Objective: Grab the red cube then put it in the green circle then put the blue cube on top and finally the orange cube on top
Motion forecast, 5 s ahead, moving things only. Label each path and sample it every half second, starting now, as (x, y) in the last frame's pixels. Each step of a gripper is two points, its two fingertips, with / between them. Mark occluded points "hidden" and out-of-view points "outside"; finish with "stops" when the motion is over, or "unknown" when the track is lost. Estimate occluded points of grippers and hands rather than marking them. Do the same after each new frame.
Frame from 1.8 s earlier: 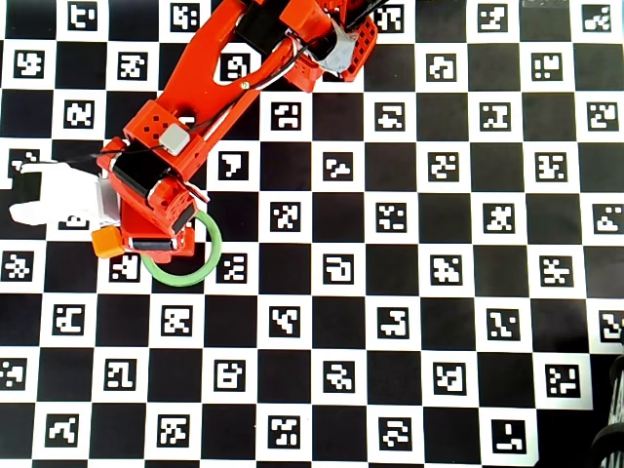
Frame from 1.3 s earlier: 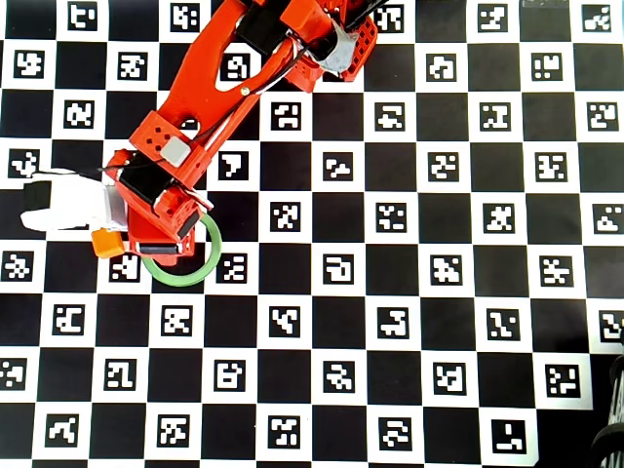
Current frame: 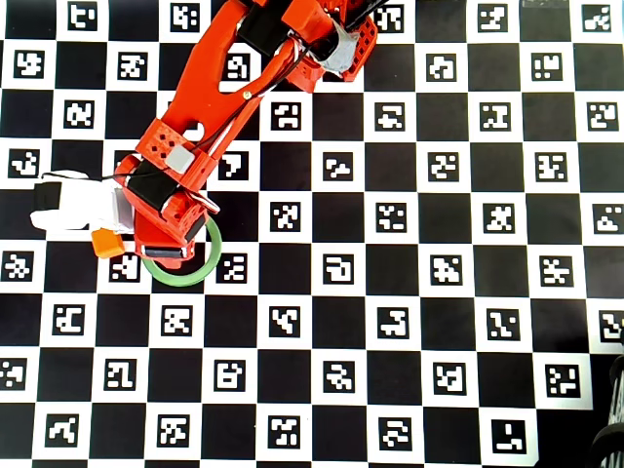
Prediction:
red robot gripper: (175, 225)/(173, 255) (173, 224)/(171, 264) (171, 224)/(168, 273) (167, 219)/(165, 276) (161, 213)/(161, 277) (139, 201)/(136, 273) (109, 205)/(105, 281) (100, 214)/(101, 287) (100, 217)/(103, 290) (100, 222)/(103, 295) (99, 224)/(100, 298)

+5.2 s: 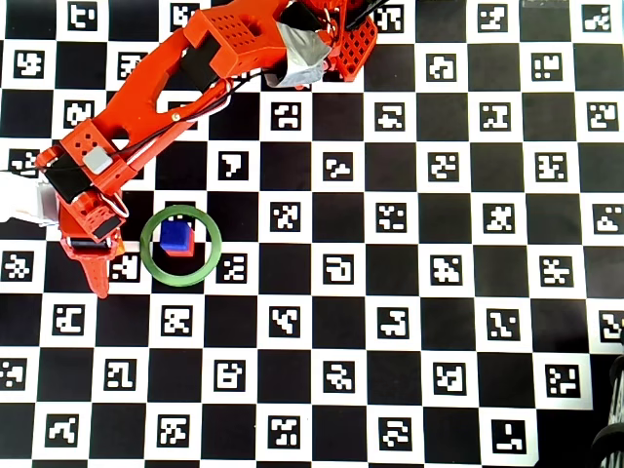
red robot gripper: (100, 224)/(103, 297) (99, 228)/(104, 302) (101, 229)/(112, 303) (103, 229)/(117, 302) (105, 229)/(121, 302) (106, 230)/(119, 280) (107, 228)/(115, 257) (108, 224)/(116, 252) (106, 214)/(114, 243) (114, 203)/(118, 233) (139, 201)/(139, 231)

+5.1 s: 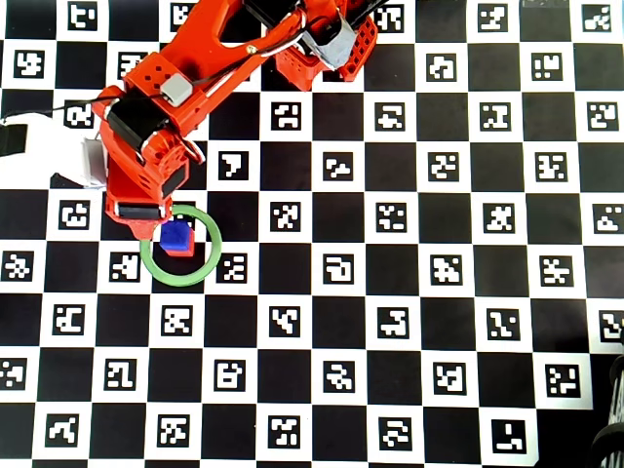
red robot gripper: (144, 201)/(143, 231) (147, 204)/(145, 234) (163, 215)/(163, 246) (167, 217)/(167, 247) (171, 218)/(171, 249) (175, 219)/(175, 251) (174, 218)/(173, 250) (173, 217)/(172, 249) (172, 216)/(171, 248) (172, 216)/(171, 273) (170, 214)/(171, 283)

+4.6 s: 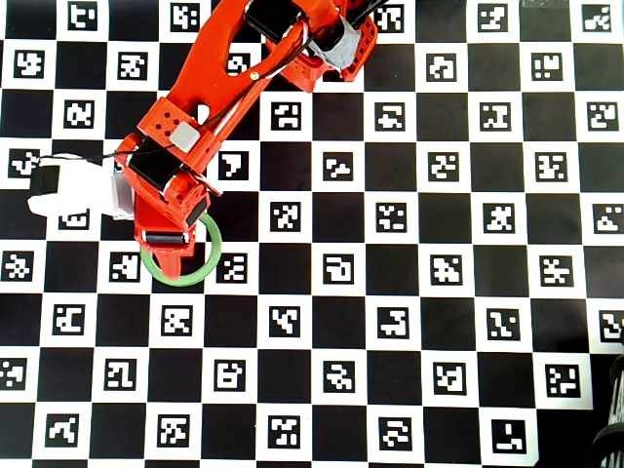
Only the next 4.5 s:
red robot gripper: (172, 216)/(172, 278) (170, 214)/(171, 284) (173, 207)/(172, 285) (217, 197)/(211, 266) (289, 195)/(280, 243) (322, 183)/(314, 217) (319, 172)/(320, 193) (317, 162)/(326, 170) (318, 162)/(327, 169) (322, 162)/(331, 167)

